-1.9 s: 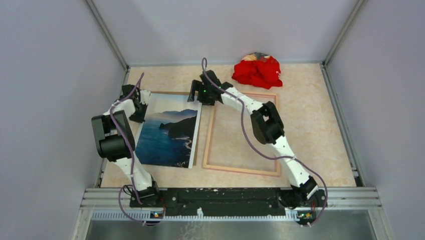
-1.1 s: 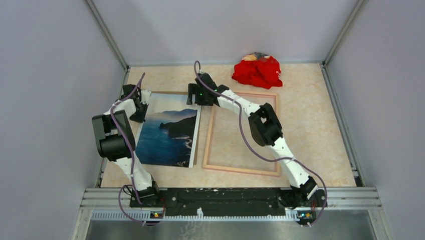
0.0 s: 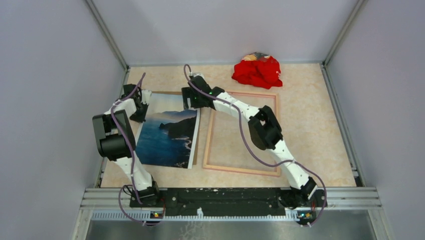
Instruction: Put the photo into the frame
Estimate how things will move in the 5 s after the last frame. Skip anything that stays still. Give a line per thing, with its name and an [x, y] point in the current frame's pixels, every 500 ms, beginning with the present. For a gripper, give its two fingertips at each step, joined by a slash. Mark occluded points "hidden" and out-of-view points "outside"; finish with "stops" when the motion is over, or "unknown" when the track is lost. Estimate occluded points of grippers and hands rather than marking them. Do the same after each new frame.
robot's right gripper: [184, 107]/[199, 105] [183, 106]/[196, 106] [189, 105]/[200, 108] [192, 106]/[204, 108] [190, 103]/[202, 105] [190, 105]/[201, 107] [189, 105]/[200, 107] [181, 107]/[194, 106] [186, 111]/[194, 112] [189, 116]/[193, 117] [189, 112]/[189, 112]

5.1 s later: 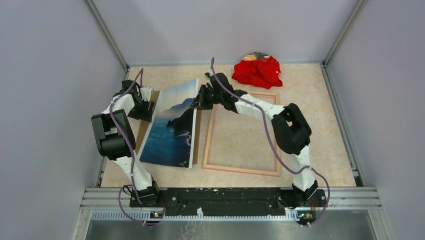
coastal landscape photo: [172, 125] [240, 115] [277, 118] [265, 133] [254, 130] [254, 132] [253, 134] [252, 134] [247, 133] [244, 132] [244, 132]
robot's left gripper: [139, 119]/[151, 121] [142, 114]/[154, 117] [148, 114]/[160, 117] stops
robot's right gripper: [190, 107]/[190, 107] [256, 81]/[256, 81] [275, 95]/[275, 95] [249, 106]/[249, 106] [238, 104]/[238, 104] [243, 108]/[243, 108] [248, 107]/[248, 107] [246, 107]/[246, 107] [236, 111]/[243, 116] [228, 106]/[242, 116] [225, 105]/[240, 114]

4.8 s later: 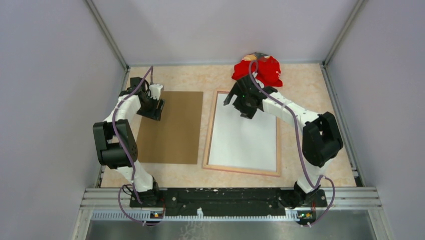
brown backing board: [171, 127] [171, 127] [171, 127] [170, 127] [168, 126] [166, 126] [160, 120] [158, 115] [165, 119] [169, 112] [190, 87]
robot's left gripper: [149, 116]/[160, 120] [147, 116]/[159, 120] [124, 113]/[132, 115] [131, 124]/[137, 125] [136, 122]/[139, 123] [137, 120]/[138, 121] [135, 118]/[136, 119] [144, 118]/[145, 118] [146, 118]/[148, 119] [153, 98]/[166, 105] [157, 92]/[167, 112]
robot's right gripper: [225, 105]/[241, 115] [222, 104]/[237, 113] [185, 115]/[201, 118] [190, 122]/[206, 125] [184, 119]/[199, 123] [182, 118]/[195, 124] [177, 111]/[188, 117] [160, 99]/[166, 106] [167, 109]/[171, 112] [181, 106]/[181, 106] [206, 69]/[206, 69]

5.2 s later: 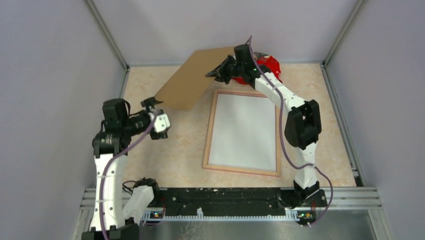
brown backing board: [199, 77] [194, 80] [197, 80] [200, 80] [204, 88] [203, 98] [201, 103] [204, 99] [220, 81] [248, 79] [250, 129]
robot's left gripper: [163, 102]/[171, 124] [160, 95]/[168, 114] [165, 99]/[165, 100] [164, 95]/[164, 95] [172, 95]/[172, 95] [174, 105]/[174, 105] [174, 107]/[174, 107] [169, 85]/[176, 108] [158, 52]/[175, 75] [165, 61]/[179, 77] [182, 95]/[191, 106]
robot's right gripper: [206, 76]/[206, 76] [209, 78]/[209, 78] [209, 81]/[209, 81] [211, 69]/[222, 72] [238, 109]/[246, 85] [231, 111]/[233, 89] [225, 109]/[225, 97] [219, 102]/[219, 102] [218, 73]/[218, 73] [266, 54]/[266, 54] [268, 109]/[268, 109]

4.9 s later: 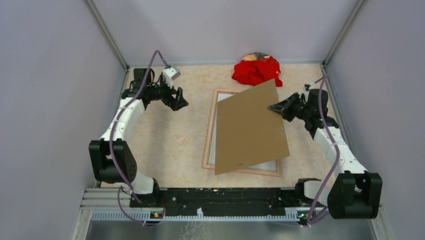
brown backing board: [251, 129] [247, 127] [247, 128] [245, 127] stops
robot's left gripper: [178, 92]/[188, 103] [191, 107]/[198, 115] [197, 114]/[204, 123] [203, 121]/[209, 128] [206, 124]/[209, 128] stops
robot's right gripper: [269, 107]/[270, 107] [267, 105]/[267, 106] [269, 111]/[269, 112] [269, 112]/[269, 112] [268, 112]/[268, 112] [268, 114]/[269, 114] [269, 113]/[269, 113] [268, 113]/[269, 113] [266, 113]/[266, 113] [259, 113]/[267, 117] [257, 116]/[274, 119]

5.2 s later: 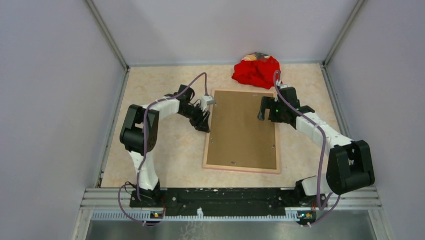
robot's right gripper: [259, 117]/[277, 118] [251, 112]/[269, 113] [222, 131]/[230, 131] [210, 138]/[218, 138] [206, 140]/[214, 140] [206, 141]/[212, 141] [206, 138]/[213, 138] [207, 140]/[213, 140] [208, 140]/[212, 140] stops

